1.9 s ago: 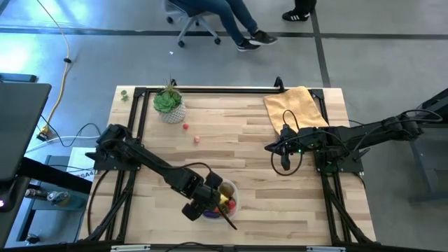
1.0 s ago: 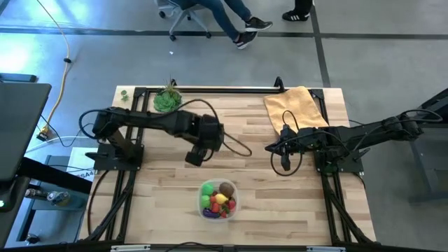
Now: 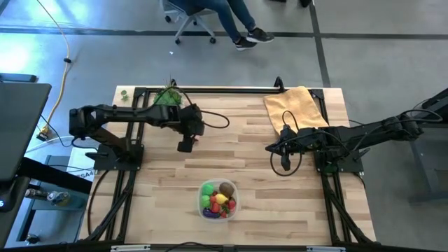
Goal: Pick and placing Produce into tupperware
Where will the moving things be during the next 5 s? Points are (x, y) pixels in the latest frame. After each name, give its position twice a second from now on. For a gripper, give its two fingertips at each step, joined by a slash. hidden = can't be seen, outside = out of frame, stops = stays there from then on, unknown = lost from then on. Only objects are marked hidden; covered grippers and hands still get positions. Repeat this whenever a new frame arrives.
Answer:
small pink toy fruit: (197, 139) (197, 139) (197, 139) (197, 139) (197, 139) (197, 139) (197, 140) (196, 141) (196, 141) (197, 142) (205, 149)
robot's left gripper: (200, 131)/(198, 140) (200, 126)/(198, 135) (200, 122)/(198, 131) (199, 124)/(197, 133) (196, 131)/(194, 139) (196, 134)/(193, 142) (198, 138)/(195, 147) (199, 139)/(196, 147) (198, 141)/(197, 144) (202, 136)/(201, 139) (213, 138)/(211, 142)

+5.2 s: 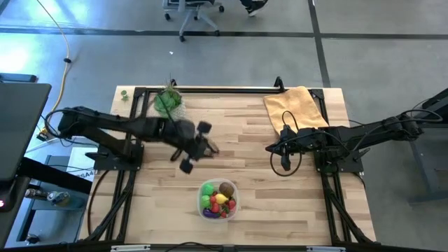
small pink toy fruit: (208, 152) hidden hidden hidden (216, 190) stops
robot's left gripper: (216, 152)/(214, 156) (220, 186)/(218, 190) (218, 191)/(216, 195) (219, 190)/(214, 197) (204, 160)/(201, 167) (196, 129)/(194, 135) (194, 125)/(193, 131) (193, 124)/(190, 129) (192, 122)/(188, 126) (187, 122)/(184, 126) (187, 124)/(184, 129)

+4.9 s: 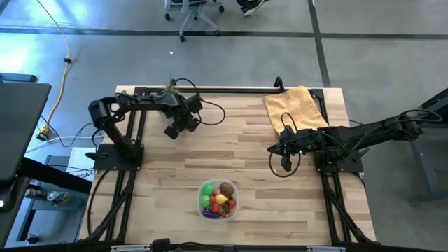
robot's left gripper: (187, 124)/(184, 128) (187, 125)/(184, 129) (187, 127)/(183, 131) (186, 127)/(183, 131) (186, 127)/(182, 131) (186, 127)/(183, 131) (186, 130)/(183, 133) (207, 134)/(204, 137) (229, 162)/(225, 167) (223, 197)/(220, 203) (225, 211)/(222, 216)

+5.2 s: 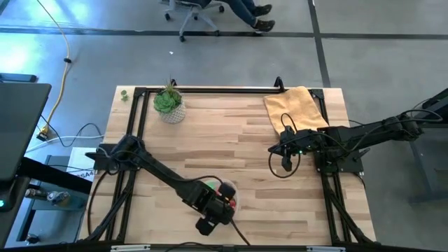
robot's left gripper: (226, 212)/(223, 217) (225, 212)/(221, 217) (226, 210)/(220, 218) (226, 210)/(221, 217) (227, 192)/(224, 196) (221, 189)/(220, 190) (205, 173)/(205, 173) (181, 139)/(181, 140) (162, 125)/(162, 125) (156, 126)/(156, 126) (162, 127)/(162, 127)

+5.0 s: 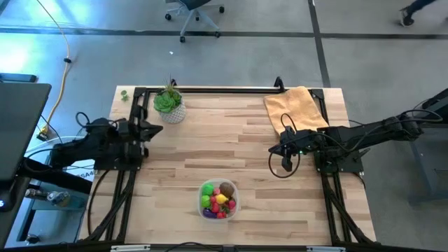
robot's left gripper: (162, 127)/(162, 127) (172, 134)/(172, 134) (176, 136)/(176, 136) stops
robot's right gripper: (268, 150)/(268, 150) (268, 151)/(268, 151) (268, 150)/(268, 150) (268, 150)/(268, 150) (264, 147)/(264, 147) (277, 119)/(277, 119) (319, 105)/(319, 105) (344, 102)/(344, 102) (326, 109)/(326, 109) (297, 125)/(297, 125) (286, 132)/(286, 132)

